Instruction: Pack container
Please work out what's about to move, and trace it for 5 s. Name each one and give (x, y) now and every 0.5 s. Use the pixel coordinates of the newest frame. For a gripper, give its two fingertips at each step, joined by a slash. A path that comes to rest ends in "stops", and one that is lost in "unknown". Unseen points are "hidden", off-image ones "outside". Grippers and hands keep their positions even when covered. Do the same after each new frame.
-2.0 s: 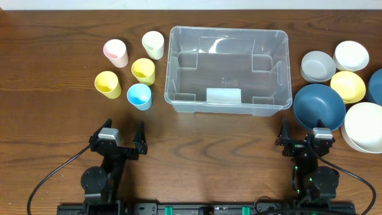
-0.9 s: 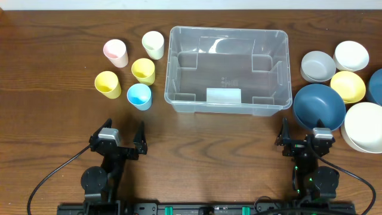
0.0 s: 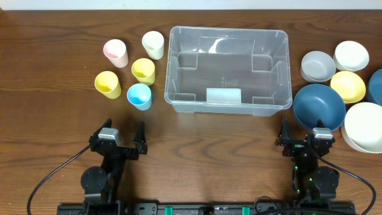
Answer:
robot's right gripper: (282, 118)/(315, 119) (278, 118)/(307, 119) (264, 122)/(289, 117) (298, 109)/(334, 116) (333, 95)/(363, 121) (347, 103)/(367, 135) (323, 114)/(339, 141) (315, 120)/(327, 147) (312, 130)/(320, 149) (312, 133)/(319, 148) (322, 129)/(325, 137)

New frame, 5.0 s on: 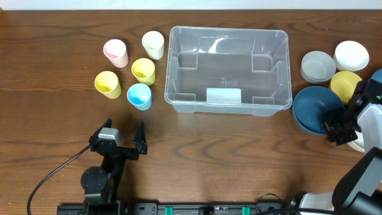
large dark blue bowl: (318, 110) (318, 110) (330, 99) (342, 87) (345, 66) (281, 35) (208, 50) (203, 63) (201, 69) (202, 72) (202, 72)
robot's right gripper: (322, 129)/(325, 137) (325, 132)/(329, 139) (323, 137)/(326, 141) (328, 136)/(328, 136) (373, 93)/(373, 93) (271, 43)/(271, 43) (230, 64)/(230, 64) (224, 75)/(224, 75) (220, 78)/(222, 79) (212, 77)/(236, 85) (321, 50)/(351, 75)

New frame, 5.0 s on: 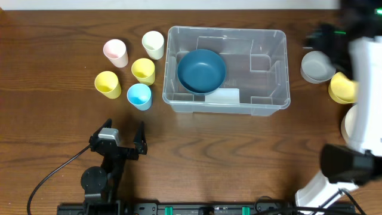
large cream bowl: (366, 128) (366, 128) (366, 128) (366, 128) (365, 128) (363, 128) (367, 110) (376, 80) (359, 62) (303, 60) (246, 59)
robot's right gripper: (321, 50)/(351, 75) (351, 114)/(370, 142) (344, 114)/(360, 141) (334, 101)/(359, 121) (327, 113)/(352, 129) (335, 119)/(344, 125) (337, 128)/(337, 128) (364, 100)/(364, 100) (330, 17)/(330, 17) (210, 47)/(210, 47) (193, 68)/(193, 68)

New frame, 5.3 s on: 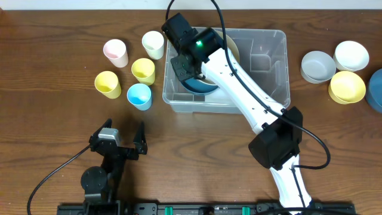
large cream bowl: (213, 58) (204, 67) (201, 70) stops
large dark blue bowl: (380, 90) (380, 90) (380, 90) (380, 90) (380, 90) (380, 90) (380, 91) (378, 102) (380, 120) (379, 49) (308, 42)
robot's right gripper: (188, 70)/(188, 70) (180, 76)/(196, 69) (193, 57)/(225, 46) (335, 37)/(370, 52) outside outside outside outside outside outside (256, 40)/(256, 40)

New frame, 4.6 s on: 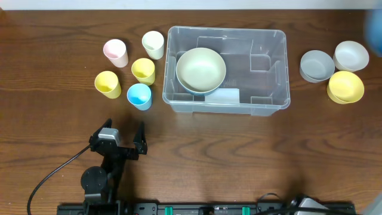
large dark blue bowl: (378, 31) (290, 44) (201, 57) (202, 67) stops
small yellow bowl: (346, 88) (346, 88) (346, 88) (346, 88) hidden hidden hidden (346, 88) (358, 84) (370, 81) (348, 66)
robot's right gripper: outside (241, 48)/(241, 48) (223, 68)/(223, 68) (211, 66)/(230, 71) (273, 28)/(305, 41) (356, 72)/(377, 96) (341, 91)/(361, 114) (343, 94)/(360, 116) (344, 104)/(359, 123) (358, 115)/(358, 115) outside

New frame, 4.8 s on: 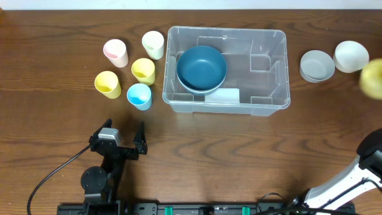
small yellow bowl: (378, 79) (303, 46) (265, 42) (251, 59) (245, 63) (243, 66) (243, 68) stops
robot's right gripper: outside (316, 33)/(316, 33) (271, 58)/(271, 58) (262, 67)/(262, 67) (253, 70)/(253, 70) (251, 70)/(260, 75) (250, 49)/(266, 57) (327, 37)/(354, 56) (322, 68)/(345, 86) (316, 78)/(336, 95) (321, 87)/(329, 93)

